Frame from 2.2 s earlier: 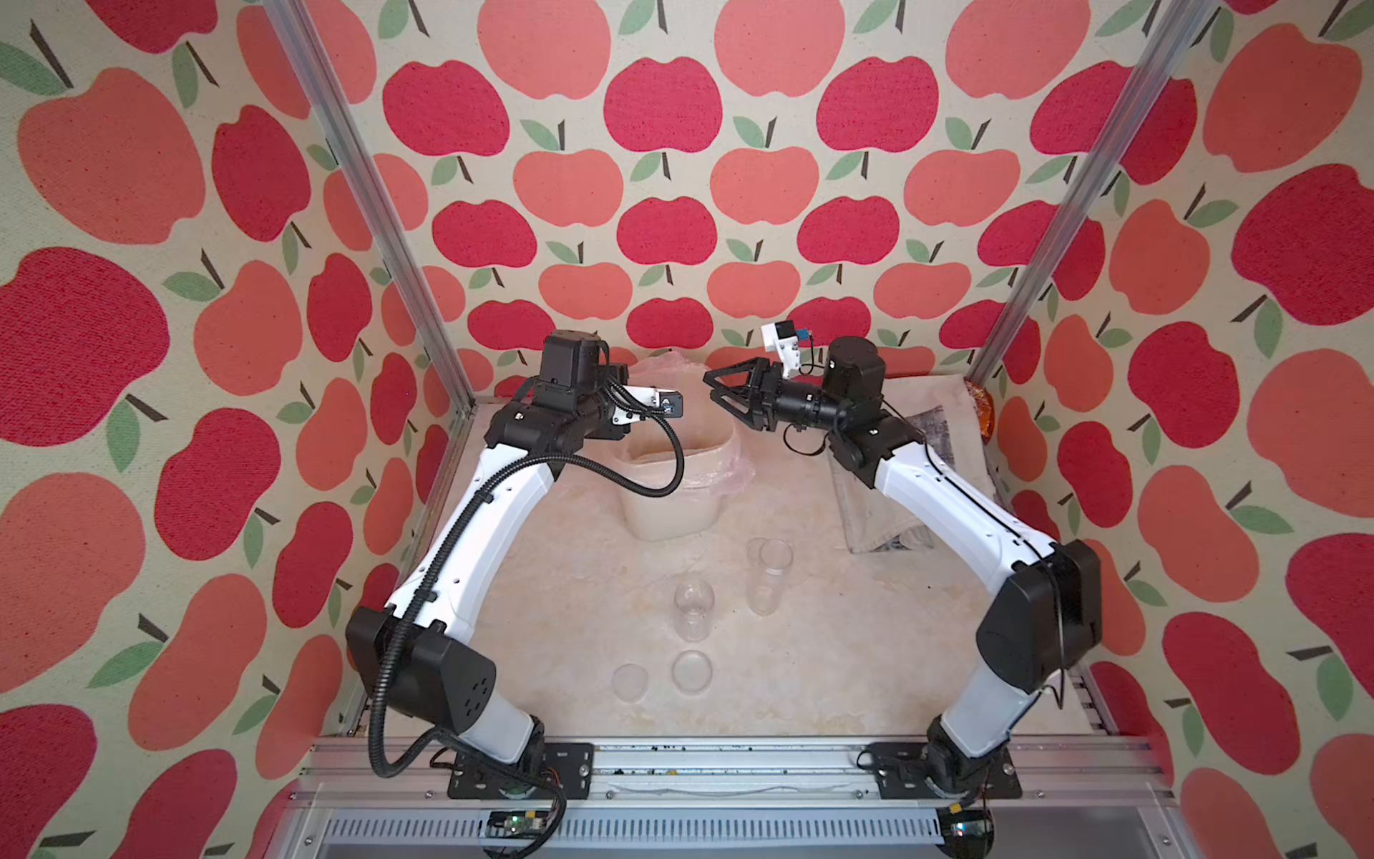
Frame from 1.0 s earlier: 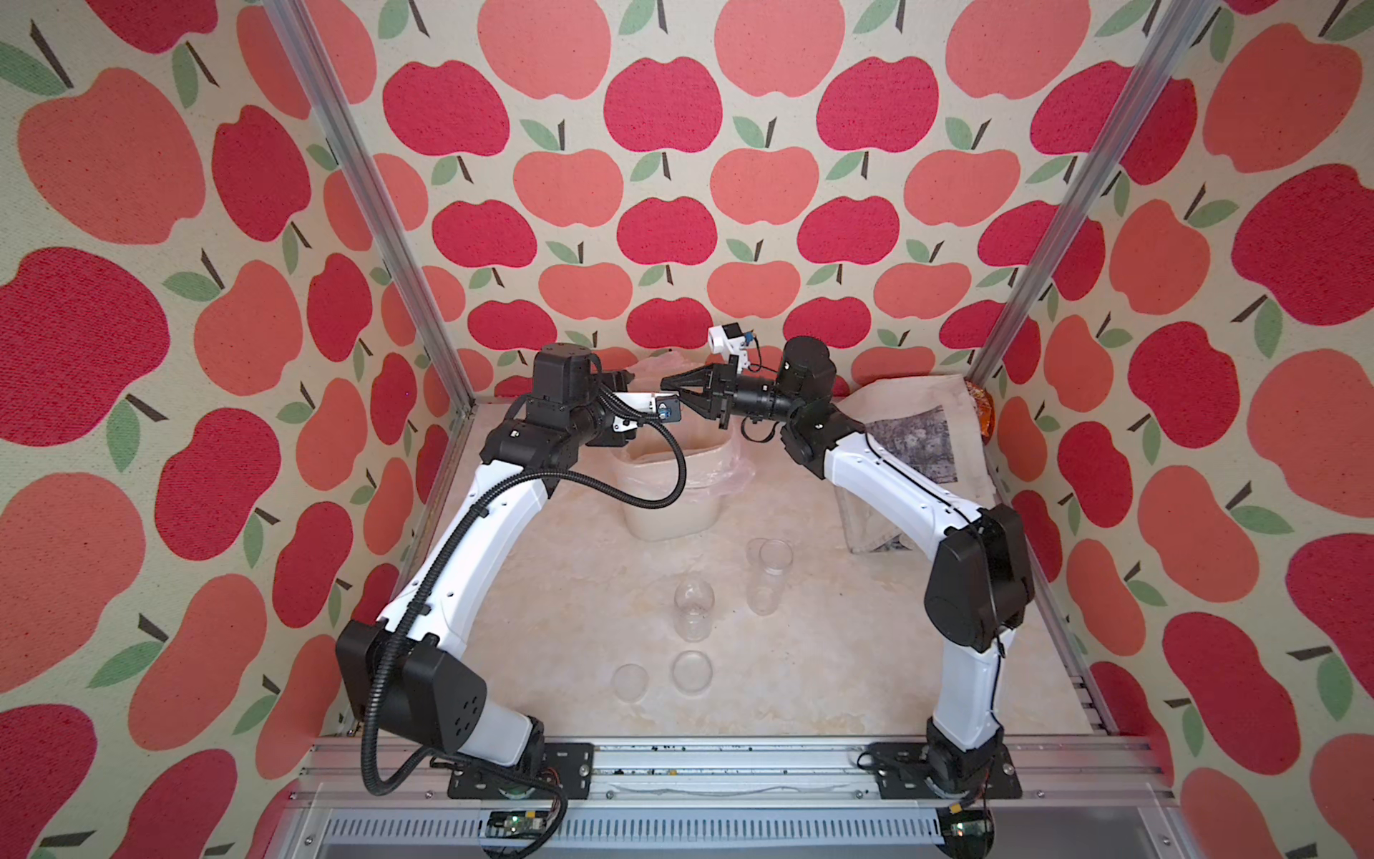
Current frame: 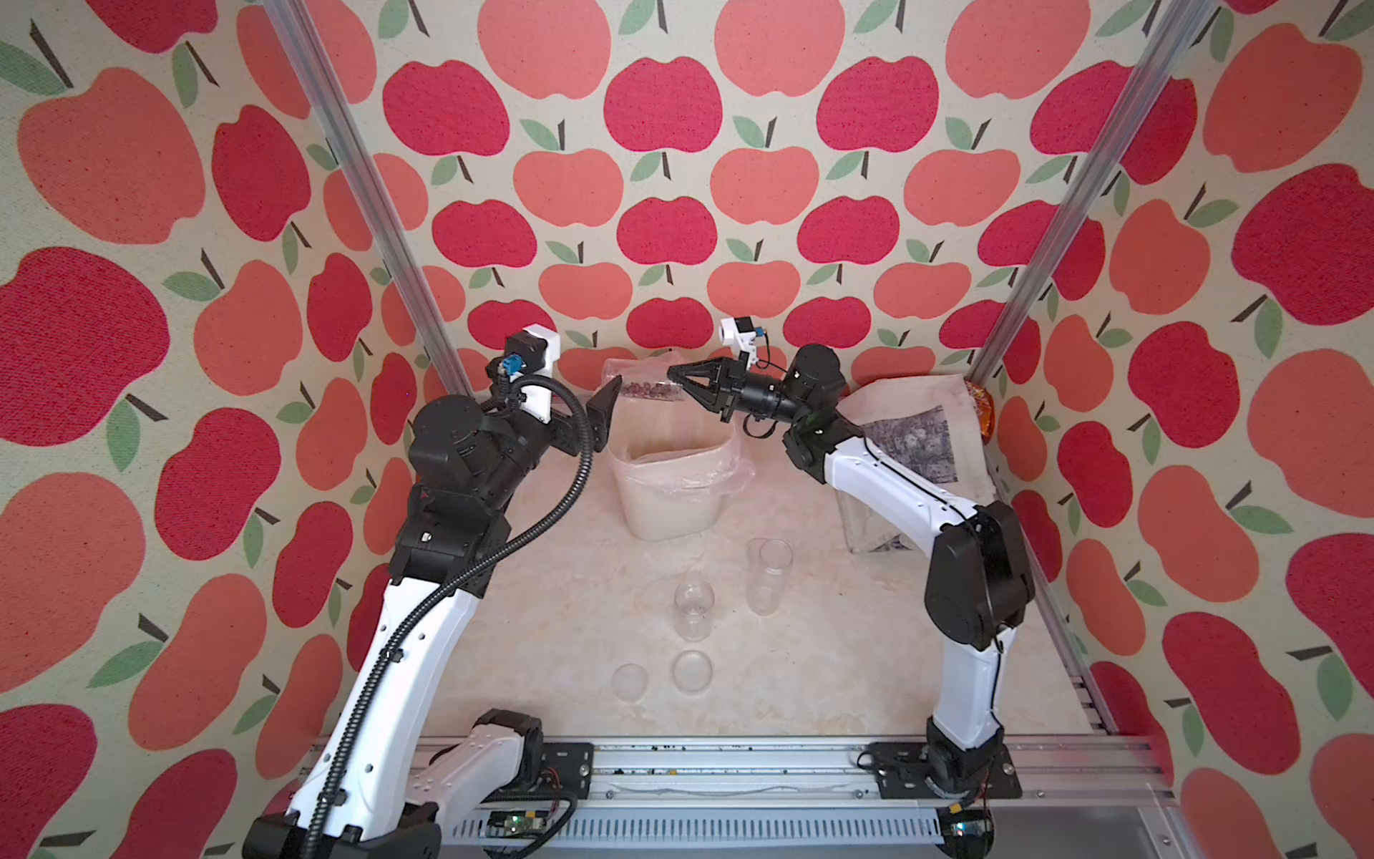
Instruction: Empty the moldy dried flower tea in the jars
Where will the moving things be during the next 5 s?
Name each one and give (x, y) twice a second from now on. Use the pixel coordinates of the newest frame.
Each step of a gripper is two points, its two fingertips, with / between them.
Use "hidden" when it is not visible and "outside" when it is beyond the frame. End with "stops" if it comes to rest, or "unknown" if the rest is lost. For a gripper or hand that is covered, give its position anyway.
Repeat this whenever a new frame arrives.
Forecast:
clear plastic jar: (644, 380) (641, 381) (637, 382) (634, 383) (632, 388) (631, 396) (638, 404) (642, 410) (654, 409) (663, 412) (653, 408)
robot's left gripper: (549, 348)/(618, 378) (565, 395)/(587, 355) (596, 392)/(603, 350) (606, 374)/(608, 347) (603, 376)/(609, 350) (604, 375)/(622, 354) (620, 383)/(652, 376) (641, 373)/(675, 381) (648, 369)/(682, 375) (645, 373)/(678, 379) (625, 368)/(659, 367)
robot's right gripper: (669, 371)/(669, 373) (667, 374)/(667, 376) (653, 376)/(652, 378) (652, 371)/(651, 375) (673, 373)/(670, 388) (695, 373)/(696, 391) (725, 401)/(736, 413) (748, 441)/(772, 444) (760, 463)/(789, 463) stops

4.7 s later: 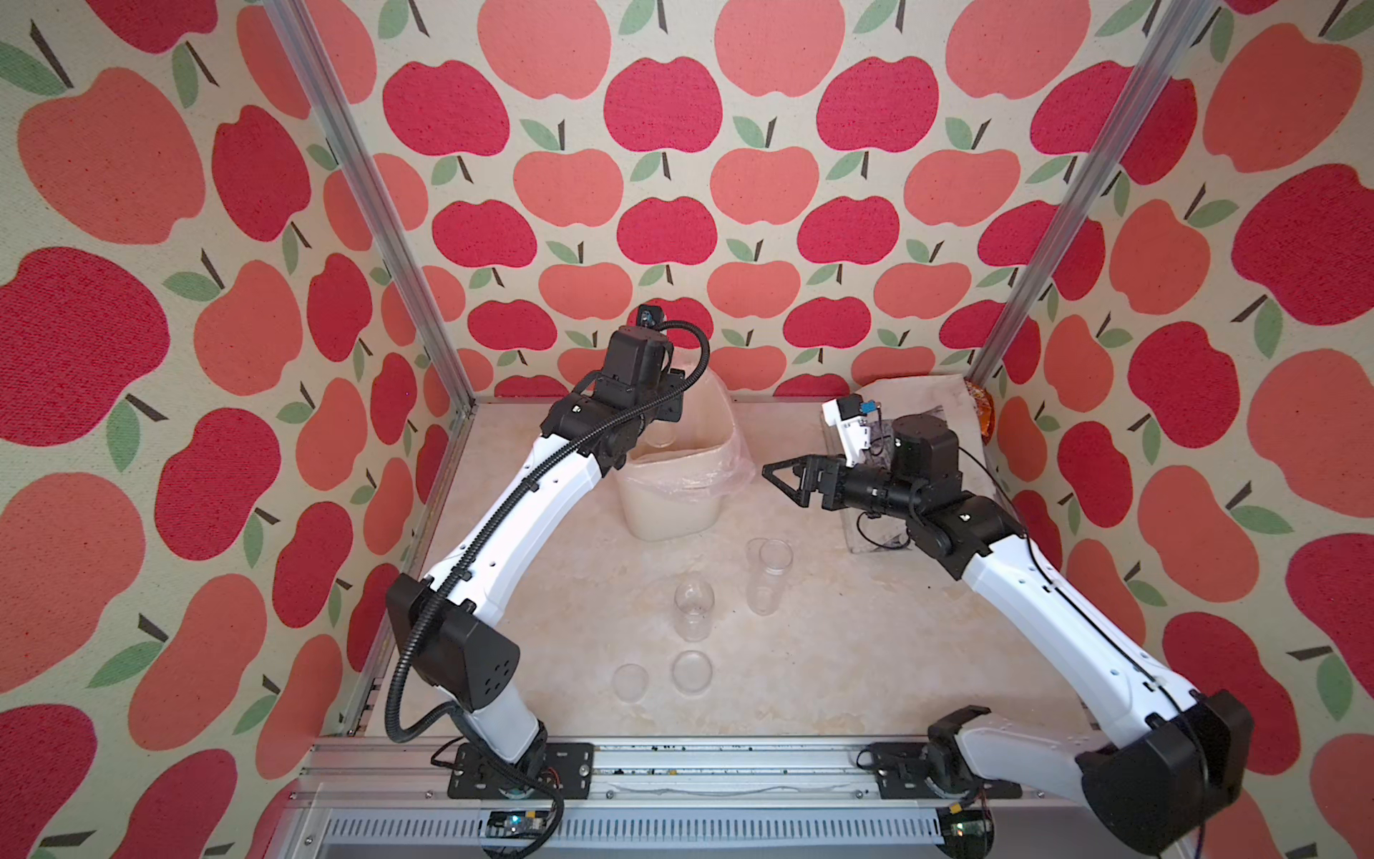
robot's left gripper: (641, 375)/(675, 379) (628, 366)/(662, 364) (632, 367)/(666, 365) (617, 361)/(649, 353) (610, 371)/(638, 359) (611, 361)/(629, 342) (618, 372)/(631, 352) (620, 372)/(632, 351) (622, 375)/(631, 353) (614, 383)/(629, 356) (571, 402)/(611, 376)
robot's right gripper: (764, 470)/(794, 469) (764, 471)/(794, 470) (761, 468)/(788, 469) (760, 465)/(787, 467) (756, 448)/(778, 455) (721, 405)/(733, 417) (684, 397)/(694, 411) (663, 387)/(668, 404) (651, 388)/(652, 399) (650, 394)/(653, 403) (650, 413)/(661, 416)

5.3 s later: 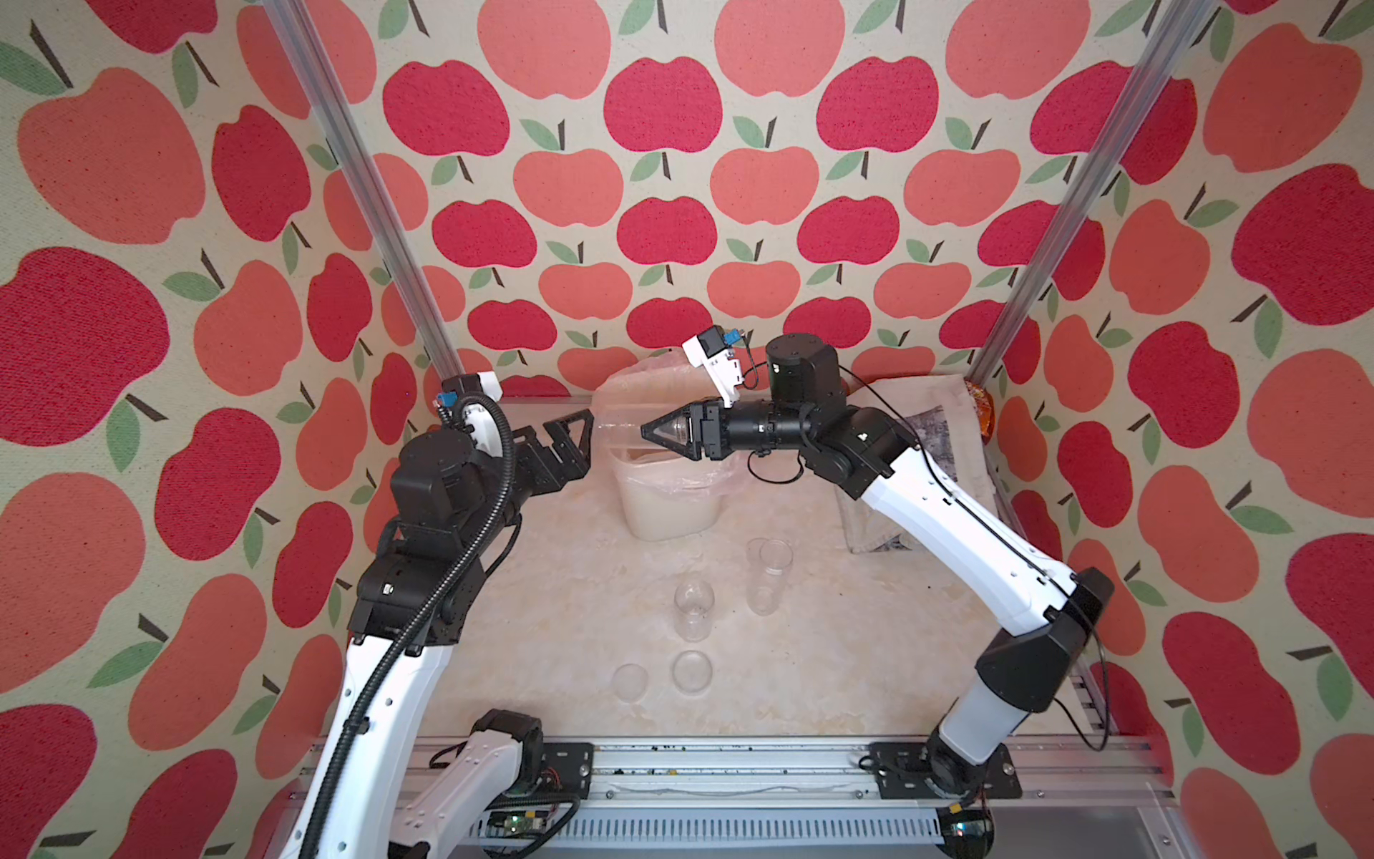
clear plastic jar: (635, 432) (625, 515) (621, 577) (628, 607) (631, 621) stops
robot's left gripper: (533, 431)/(589, 416) (482, 494)/(550, 478) (466, 521)/(535, 501) (467, 527)/(535, 507) (471, 530)/(538, 511) (474, 530)/(541, 513) (468, 530)/(535, 510) (462, 520)/(529, 498) (474, 536)/(536, 516) (460, 563)/(518, 540) (498, 544)/(552, 534)
robot's right gripper: (642, 432)/(659, 427) (615, 527)/(638, 504) (621, 589)/(642, 560) (626, 629)/(645, 599) (628, 636)/(646, 607) (626, 644)/(647, 609) (609, 631)/(638, 584) (662, 514)/(709, 465) (872, 477)/(935, 471) (896, 546)/(951, 555) (879, 517)/(929, 518)

